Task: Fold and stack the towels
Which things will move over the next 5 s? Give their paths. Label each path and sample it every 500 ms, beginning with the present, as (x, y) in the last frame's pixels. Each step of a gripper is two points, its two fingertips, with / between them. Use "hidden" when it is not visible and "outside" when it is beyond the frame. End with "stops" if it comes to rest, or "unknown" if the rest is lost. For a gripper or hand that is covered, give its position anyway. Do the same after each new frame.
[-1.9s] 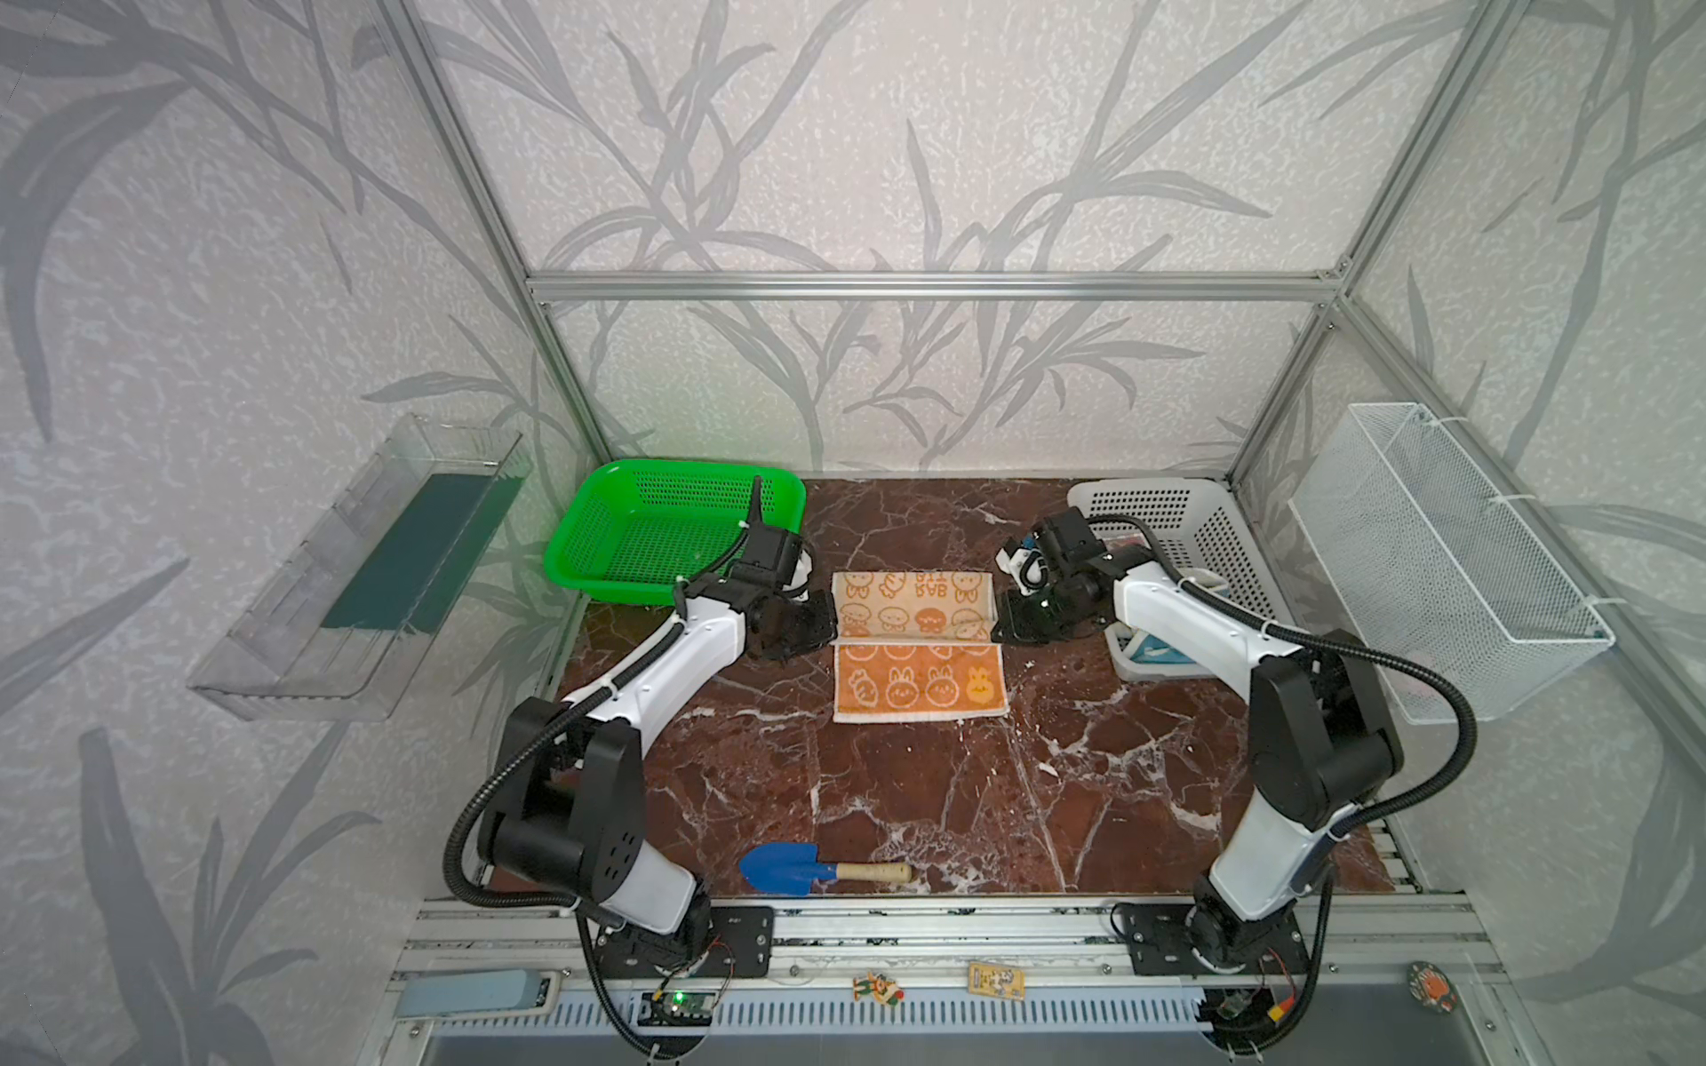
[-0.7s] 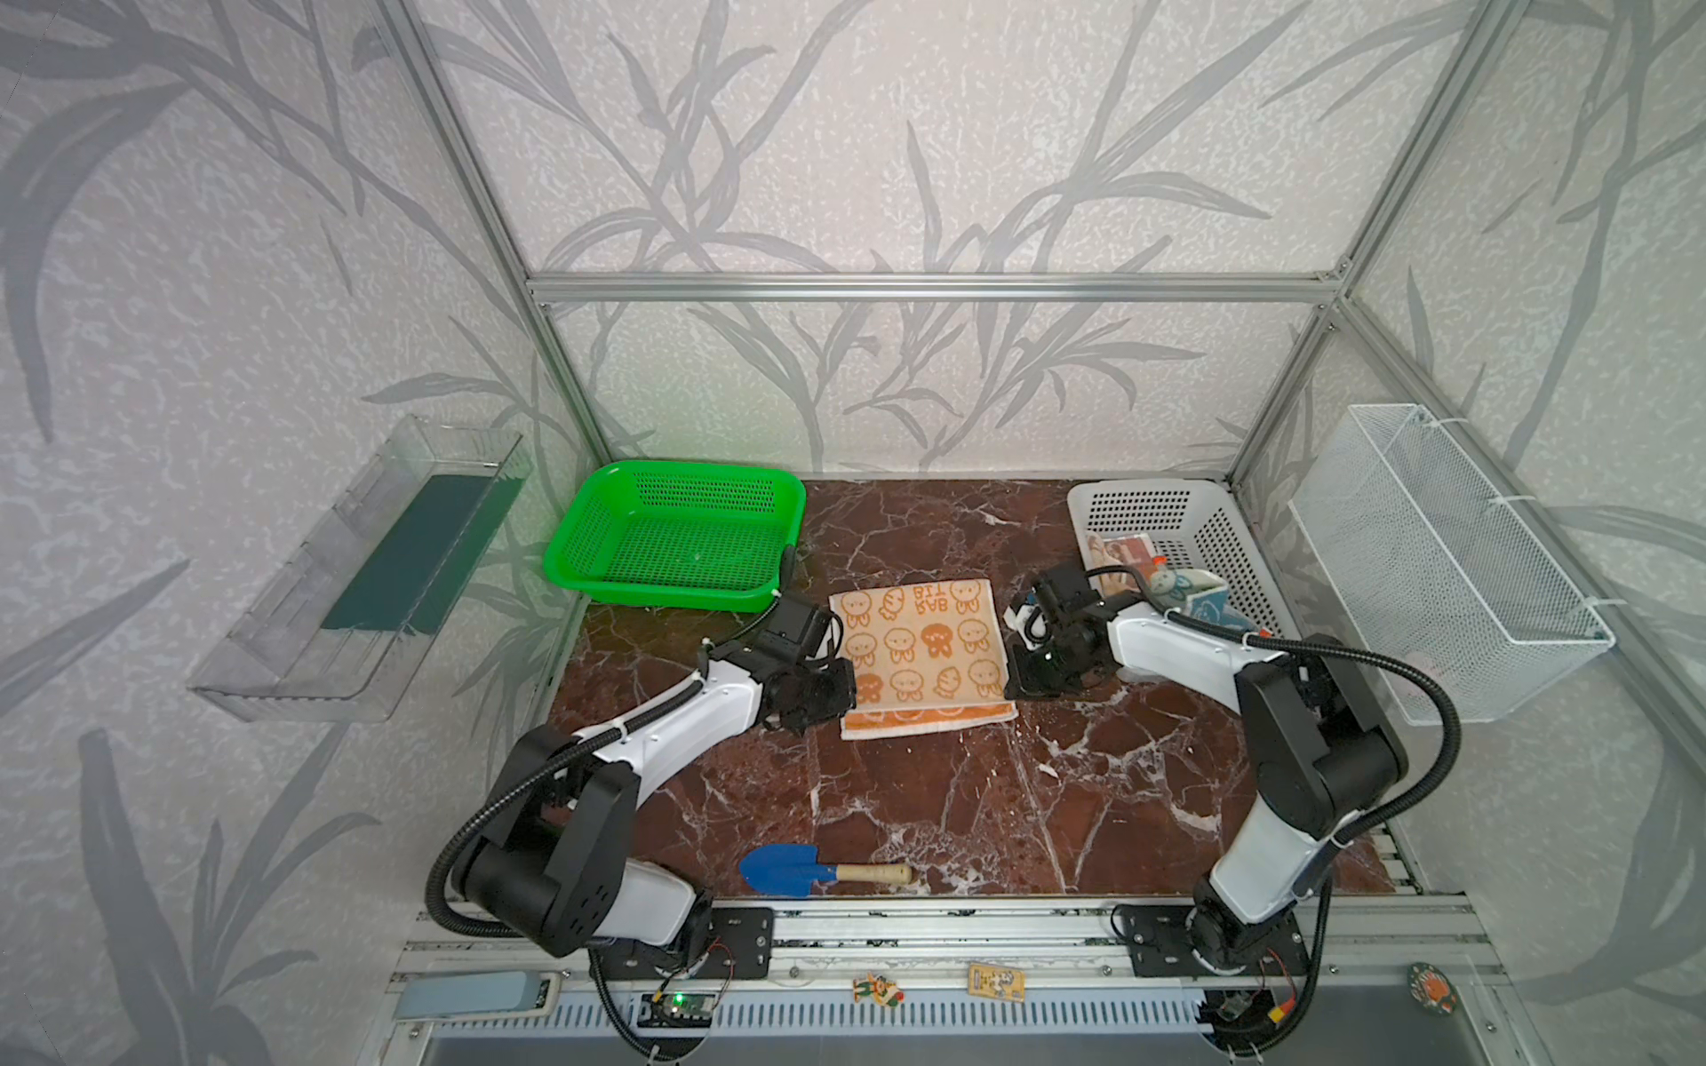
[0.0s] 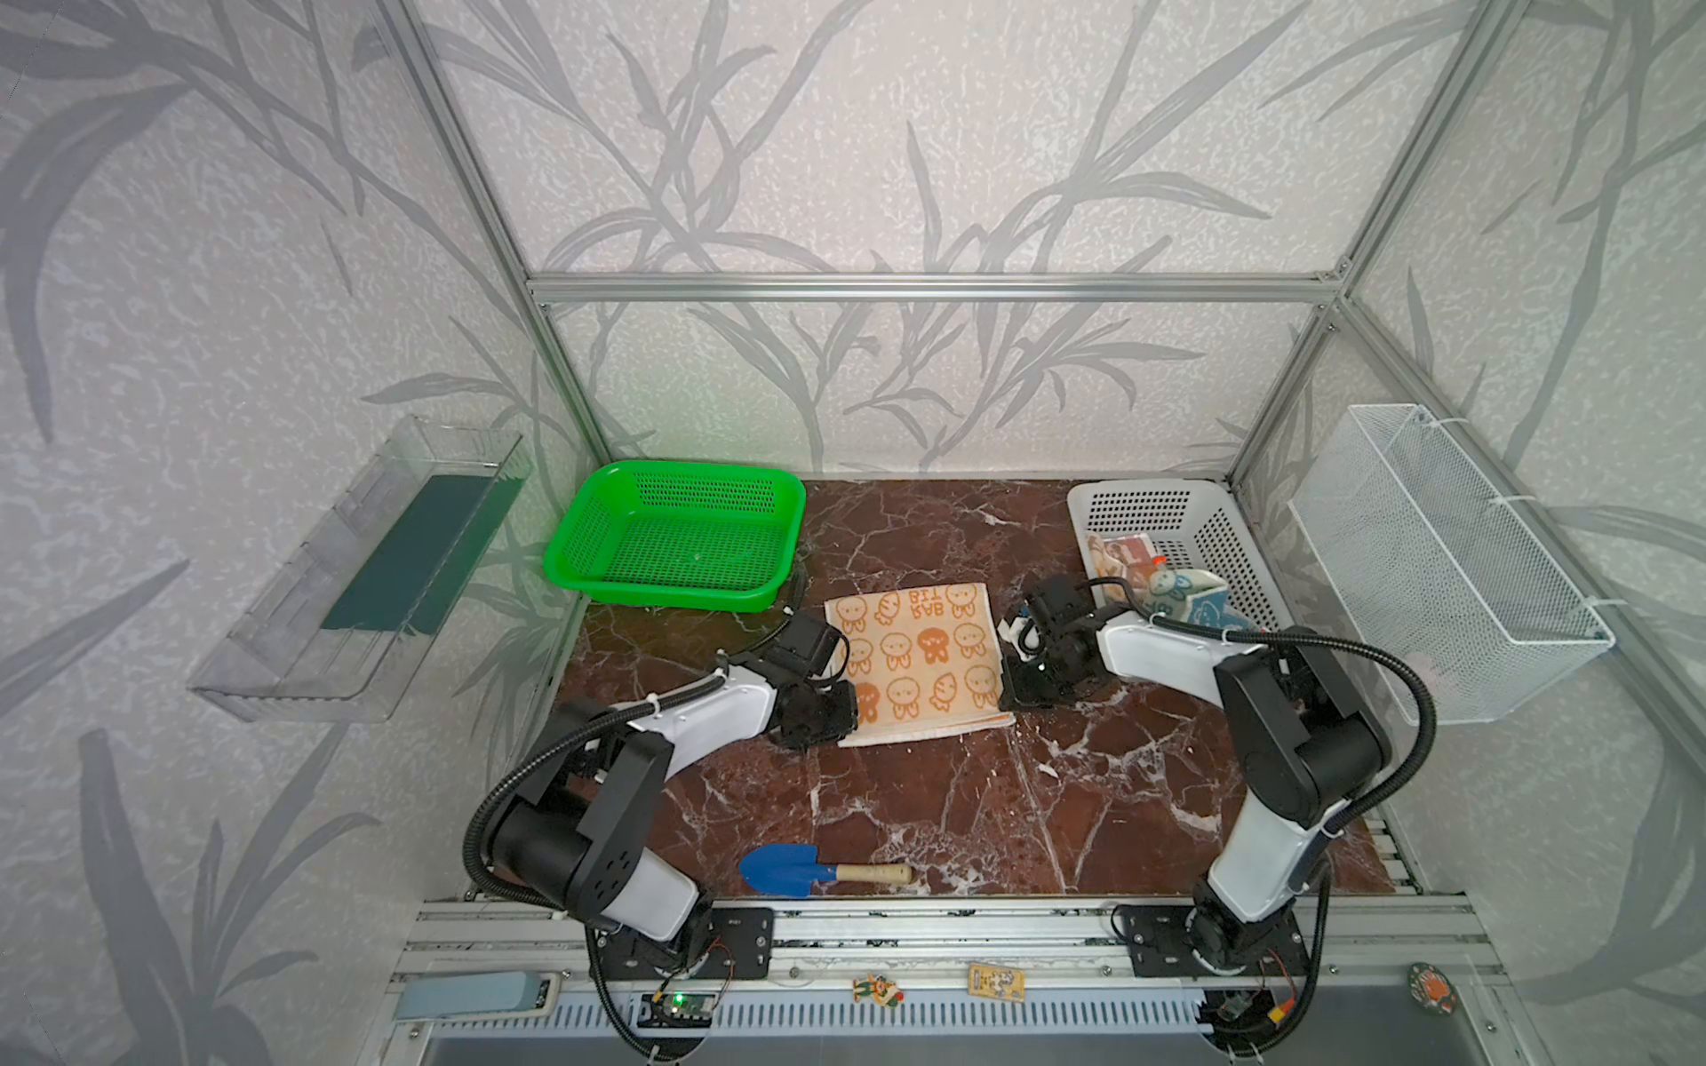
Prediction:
orange patterned towel: (917, 664) (922, 666) (922, 673) (922, 674) (927, 678) (928, 678) (928, 675) (936, 678) (954, 685) stops
robot's left gripper: (846, 729)/(847, 729) (847, 697)/(848, 697) (843, 734)/(844, 734) (832, 741)/(857, 735) (821, 692)/(884, 681) (834, 602)/(887, 573) (855, 620)/(902, 589) (867, 620)/(917, 595) (867, 618)/(922, 601) (857, 631)/(913, 618) (856, 635)/(911, 623)
robot's right gripper: (1003, 706)/(1005, 707) (1009, 695)/(1011, 695) (1004, 720)/(1009, 720) (994, 722)/(1011, 721) (979, 691)/(1037, 685) (956, 572)/(1000, 593) (935, 567)/(970, 598) (962, 580)/(997, 608) (987, 584)/(1034, 600) (995, 605)/(1030, 605) (1004, 603)/(1022, 603)

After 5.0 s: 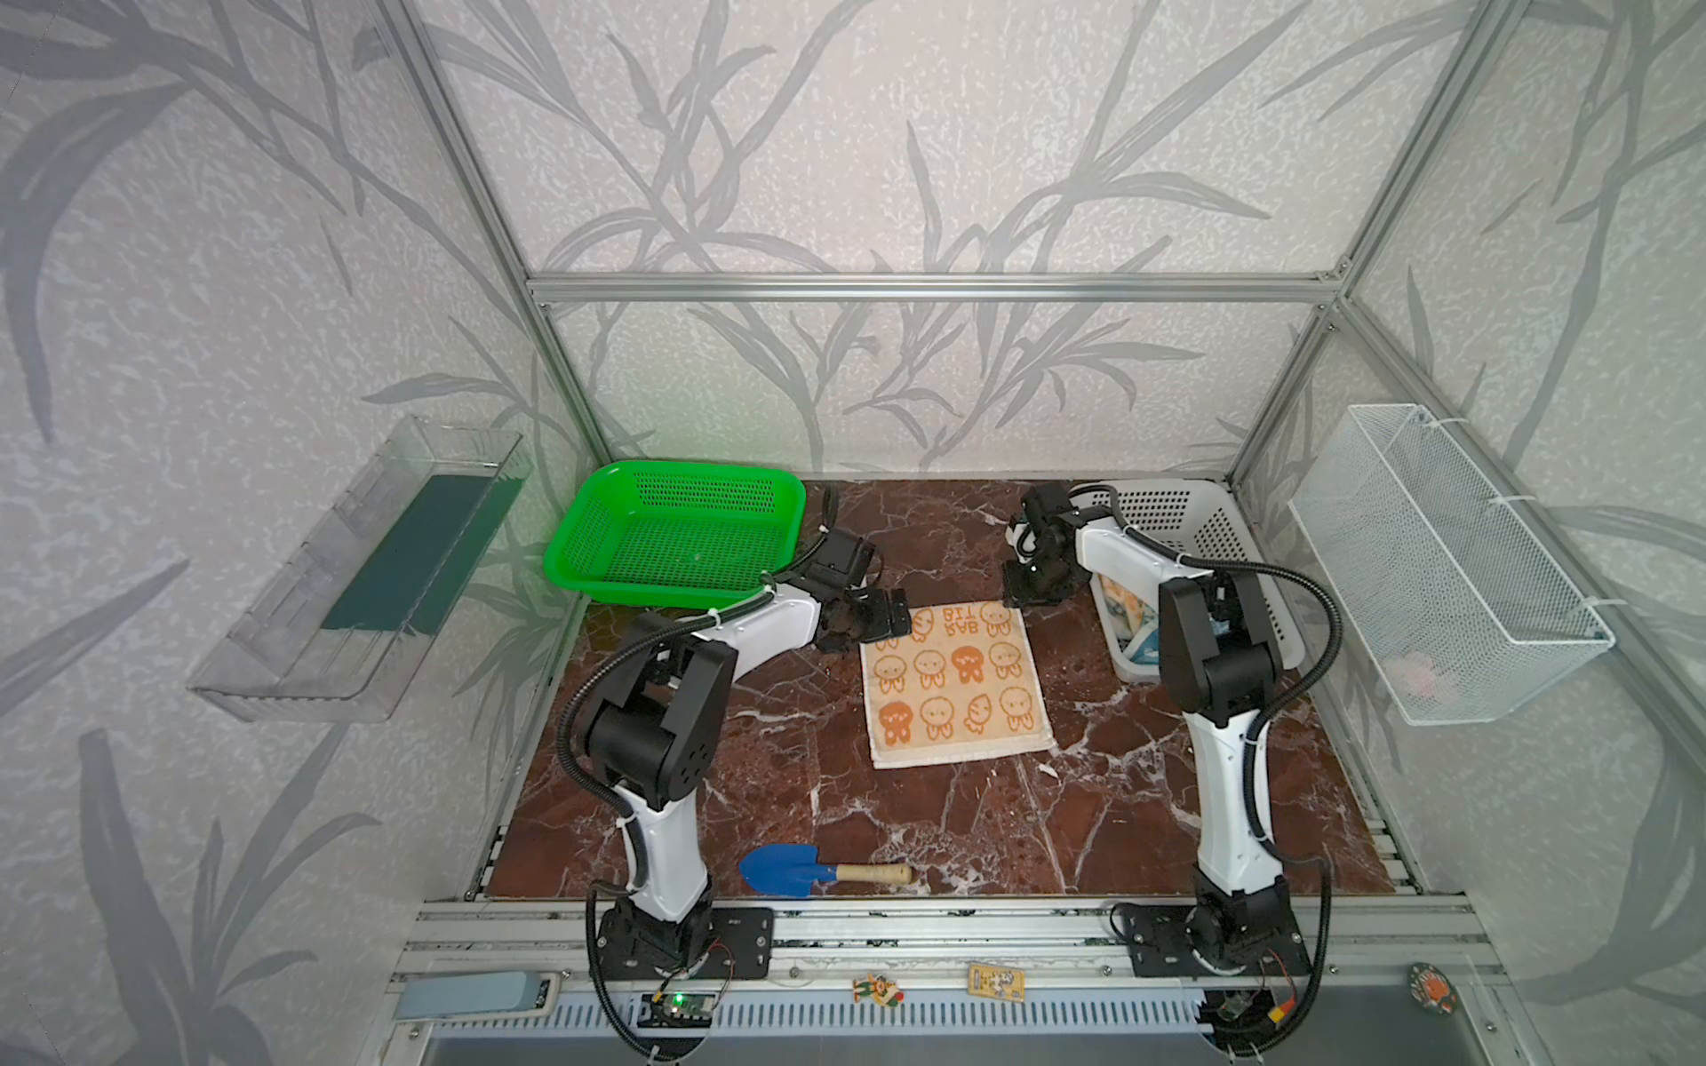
robot's left gripper: (856, 635)/(911, 623) (853, 620)/(905, 615) (852, 622)/(890, 620) (862, 620)/(876, 620) (865, 616)/(866, 616) (864, 586)/(865, 586) (853, 632)/(854, 632) (852, 682)/(853, 682) (848, 616)/(849, 616) (844, 631)/(845, 631) (845, 661)/(847, 661)
robot's right gripper: (1004, 603)/(1022, 603) (1011, 605)/(1013, 605) (1010, 605)/(1012, 605) (1008, 605)/(1010, 605) (1009, 605)/(1011, 605) (1020, 598)/(1022, 598) (1027, 640)/(1029, 640) (1022, 700)/(1024, 700) (1016, 636)/(1018, 636) (1020, 652)/(1022, 652) (1019, 679)/(1021, 679)

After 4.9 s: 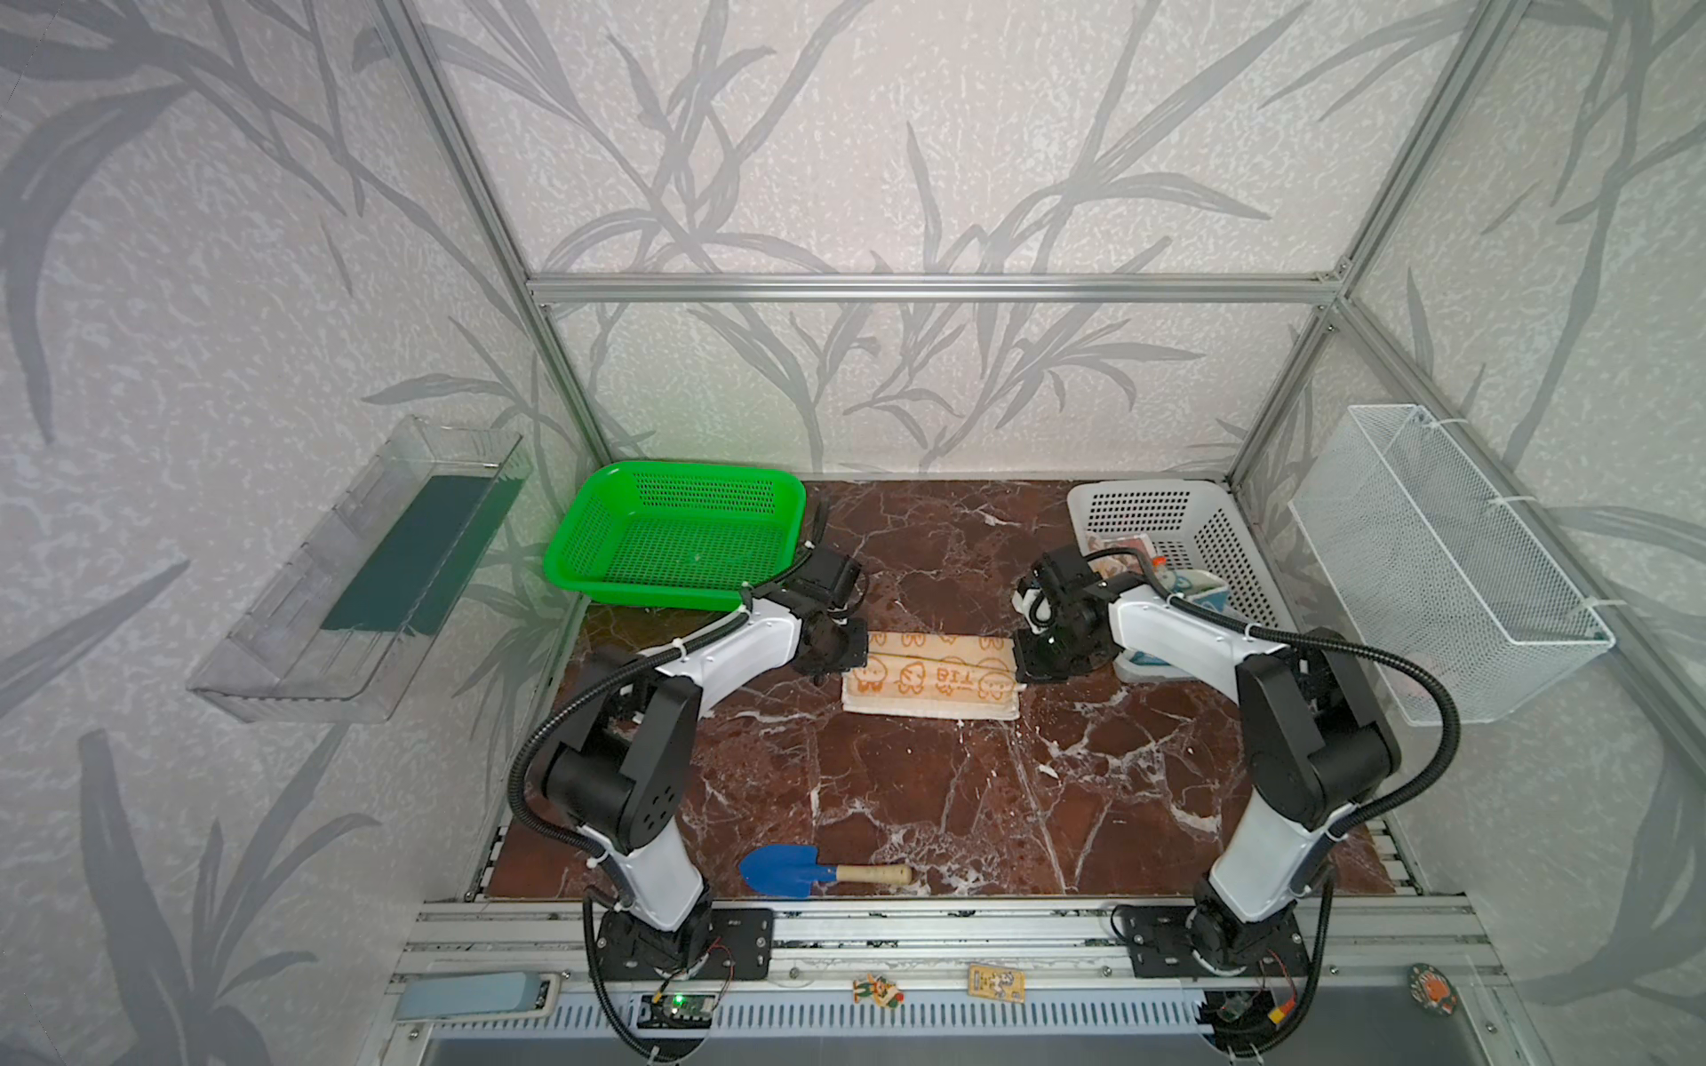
orange patterned towel: (930, 674) (930, 674) (930, 676) (932, 677) (933, 678) (933, 680) (934, 678) (929, 675) (887, 631) (804, 564) (785, 550)
robot's left gripper: (845, 656)/(846, 656) (833, 664)/(858, 662) (858, 638)/(905, 624) (862, 695)/(905, 673) (850, 682)/(903, 662) (829, 676)/(889, 670) (850, 684)/(893, 681) (876, 686)/(878, 686) (841, 604)/(843, 604) (772, 520)/(773, 521) (726, 499)/(728, 500)
robot's right gripper: (1021, 677)/(1023, 677) (1012, 688)/(1031, 687) (971, 655)/(1022, 661) (960, 687)/(1005, 704) (969, 686)/(1015, 699) (977, 674)/(1025, 684) (968, 687)/(1016, 697) (952, 682)/(998, 691) (950, 675)/(999, 683) (898, 616)/(948, 607) (878, 605)/(928, 593)

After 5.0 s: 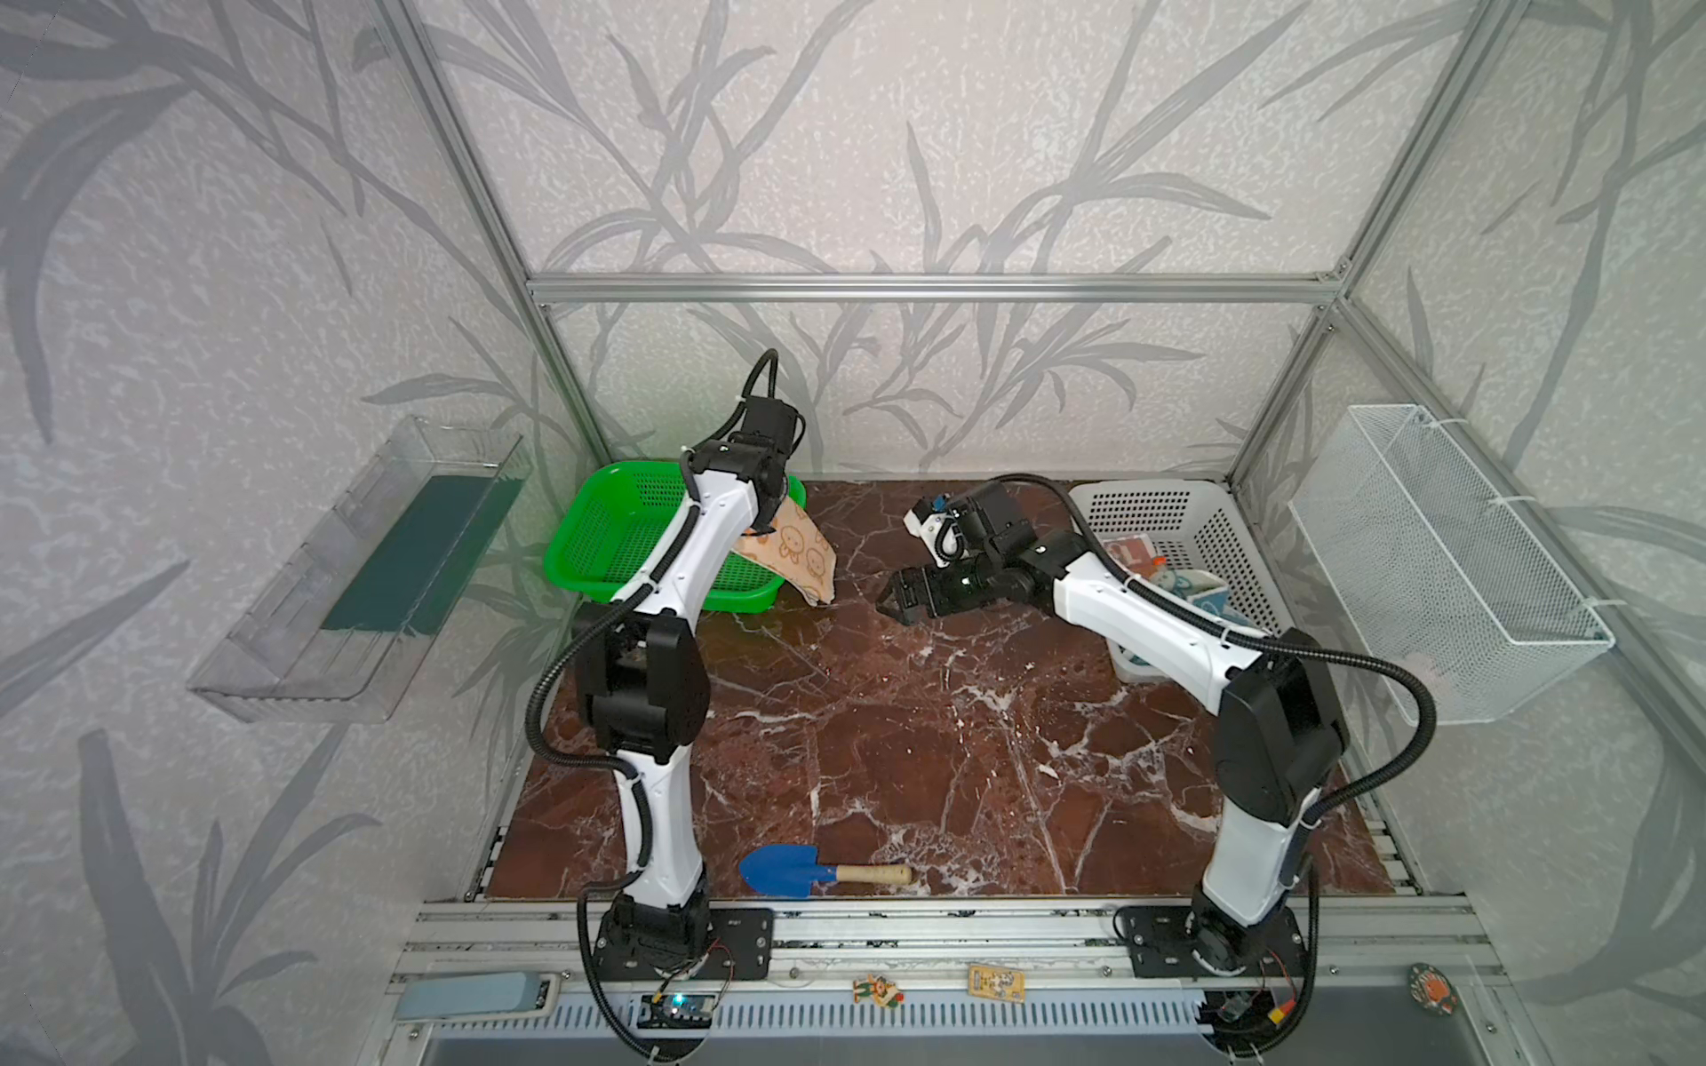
orange patterned towel: (784, 549) (762, 539) (727, 552) (711, 560) (700, 558) stops
robot's left gripper: (723, 499)/(725, 501) (692, 510)/(693, 511) (666, 535)/(668, 536) (653, 550)/(655, 550) (616, 531)/(674, 546) (687, 440)/(751, 464) (861, 521)/(919, 558) (974, 574)/(1024, 622) (990, 583)/(1038, 634) (984, 594)/(1030, 645) (950, 588)/(1006, 632)
robot's right gripper: (876, 606)/(927, 594) (875, 615)/(926, 601) (871, 614)/(922, 601) (871, 616)/(922, 603) (878, 627)/(928, 614) (921, 602)/(979, 584) (1111, 566)/(1182, 577) (1156, 590)/(1232, 610) (1179, 597)/(1242, 619) (1191, 615)/(1194, 616) (1128, 530)/(1132, 531)

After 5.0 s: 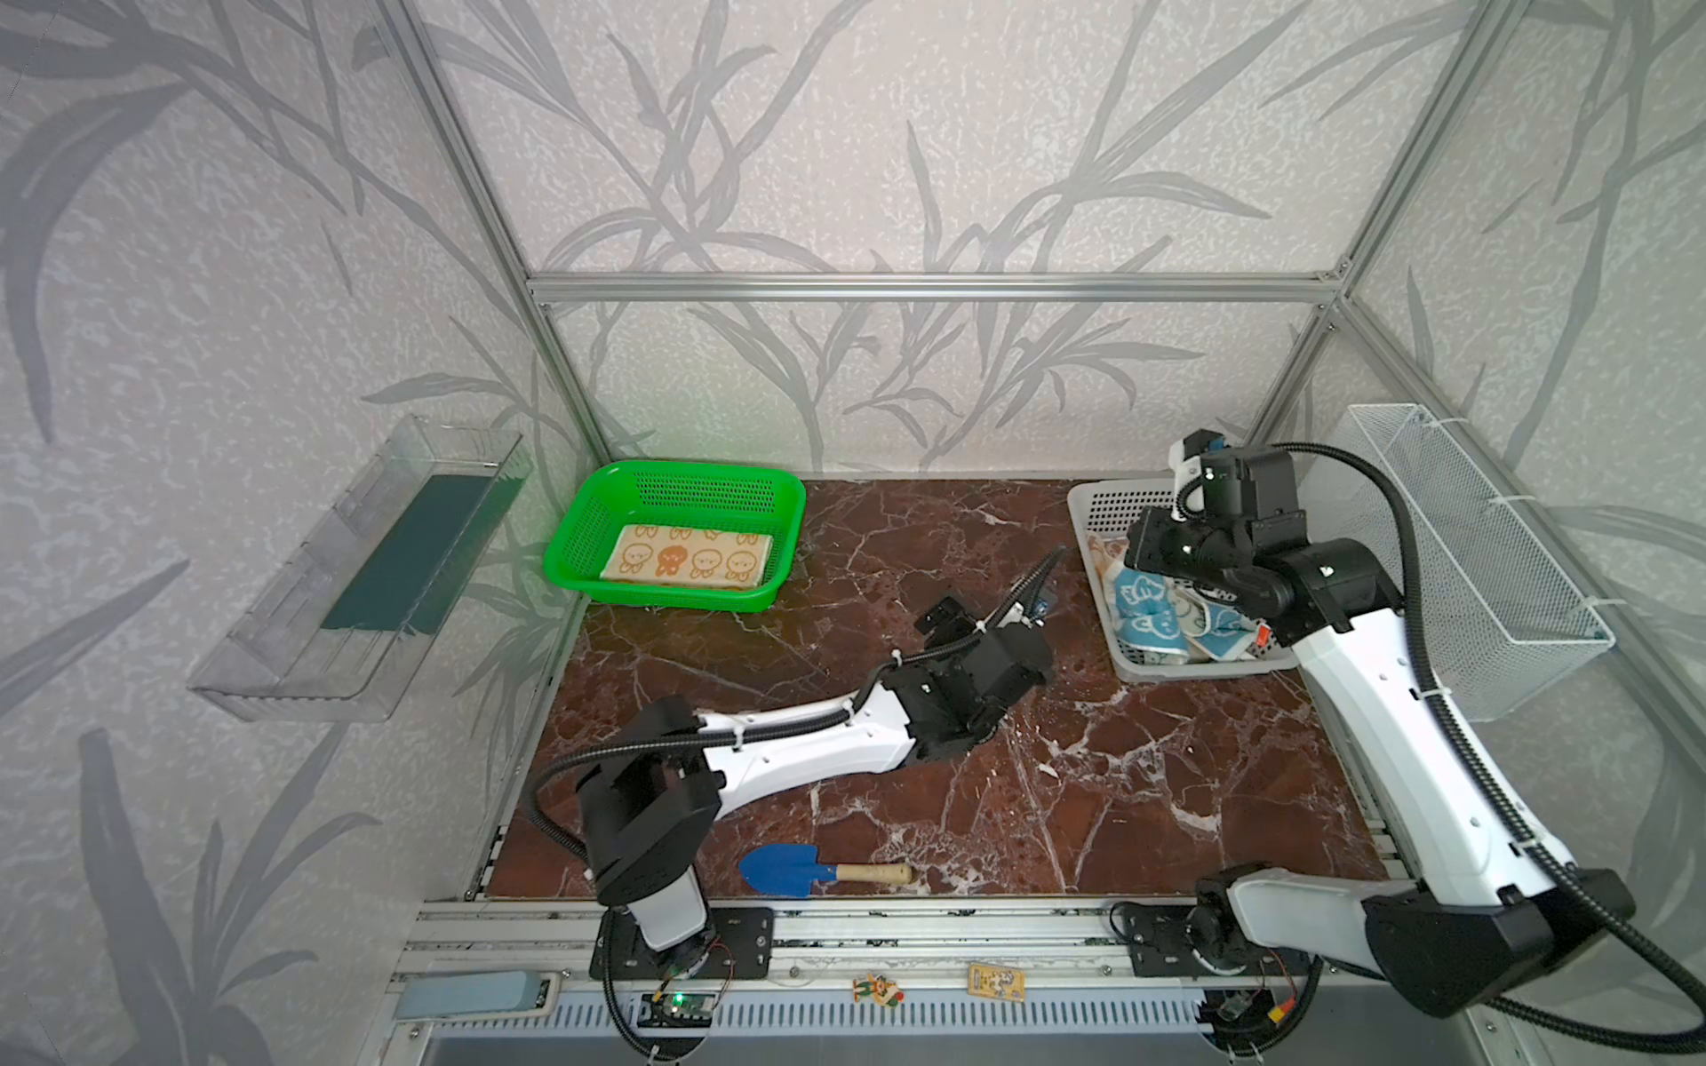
blue rabbit towel: (1176, 610) (1123, 601) (1098, 597) (1095, 598) (1091, 600) (1067, 579) (1012, 546) (944, 553) (963, 610) (937, 602) (924, 615)
robot's left gripper: (950, 588)/(1006, 632) (916, 579)/(985, 606) (940, 585)/(991, 611) (960, 612)/(977, 621) (967, 625)/(973, 628) (955, 608)/(957, 609) (869, 447)/(871, 448) (821, 439)/(823, 440) (845, 463)/(847, 464) (855, 475)/(856, 475) (851, 540)/(852, 541)
robot's right gripper: (1129, 530)/(1132, 531) (1076, 495)/(1080, 495) (1077, 498)/(1080, 498) (1072, 505)/(1076, 505) (1074, 505)/(1078, 506) (1071, 501)/(1074, 502) (1062, 415)/(1065, 415) (1068, 442)/(1071, 441) (1073, 438)/(1077, 437) (1007, 479)/(1010, 479) (997, 536)/(999, 536)

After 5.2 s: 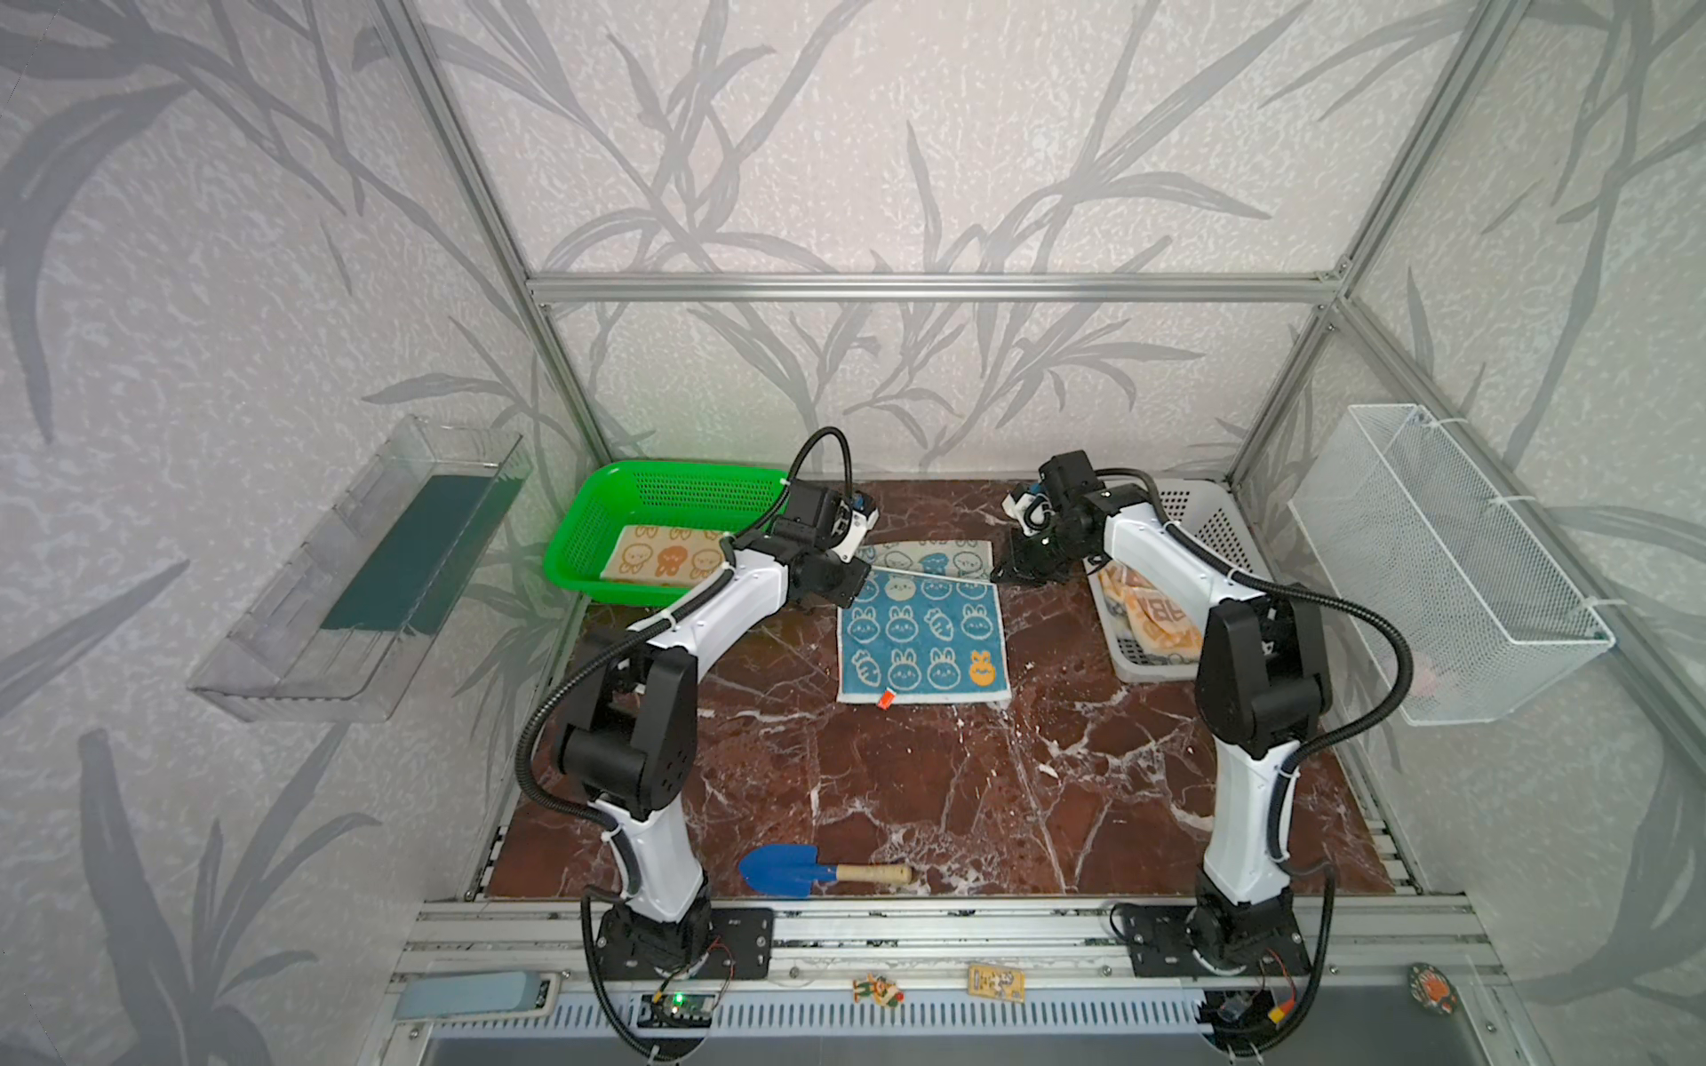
robot's left gripper: (849, 574)/(850, 575) (846, 619)/(847, 620) (855, 658)/(856, 659) (847, 656)/(848, 657) (837, 672)/(837, 673) (838, 689)/(839, 690) (841, 671)/(842, 672) (841, 630)/(842, 631) (837, 670)/(838, 671) (829, 675)/(834, 680) (801, 628)/(849, 671)
robot's right gripper: (995, 578)/(997, 578) (999, 609)/(1002, 610) (1009, 665)/(1011, 665) (1003, 668)/(1006, 668) (993, 693)/(995, 693) (992, 709)/(994, 709) (994, 689)/(996, 689) (999, 660)/(1001, 661) (991, 699)/(994, 699) (989, 707)/(996, 707) (995, 709)/(1018, 710)

